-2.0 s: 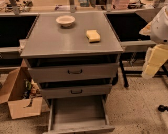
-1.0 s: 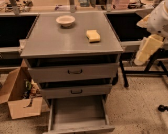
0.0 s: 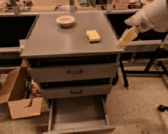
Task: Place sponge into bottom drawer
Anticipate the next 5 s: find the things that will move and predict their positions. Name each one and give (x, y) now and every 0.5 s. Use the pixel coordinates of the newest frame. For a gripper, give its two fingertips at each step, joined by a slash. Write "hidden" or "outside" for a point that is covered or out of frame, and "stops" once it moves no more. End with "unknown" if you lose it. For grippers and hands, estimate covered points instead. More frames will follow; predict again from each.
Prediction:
yellow sponge: (93, 36) (93, 36) (93, 36) (93, 36) (93, 36) (93, 35) (94, 33) (94, 28) (94, 23) (88, 35) (81, 47)
robot gripper: (118, 47)/(125, 21) (109, 43)/(120, 22) (102, 40)/(115, 23) (99, 40)/(112, 25) (95, 41)/(109, 26) (92, 41)/(104, 29) (92, 39)/(98, 32) (93, 35)/(98, 27) (93, 30)/(98, 22) (89, 43)/(91, 32) (84, 55)/(85, 42)

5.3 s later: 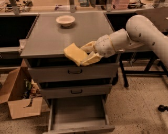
yellow sponge: (76, 54) (75, 64) (74, 73) (72, 84) (71, 94) (71, 107) (71, 112) (72, 112) (73, 113) (75, 113) (75, 112)
robot gripper: (81, 64)/(80, 49) (80, 72)/(79, 58) (79, 81)/(77, 68) (77, 91)/(75, 78) (76, 101)/(74, 89) (74, 115)/(74, 103) (74, 119)/(75, 108) (74, 120)/(75, 108) (75, 120)/(76, 110) (75, 120)/(78, 111) (76, 118)/(78, 110)

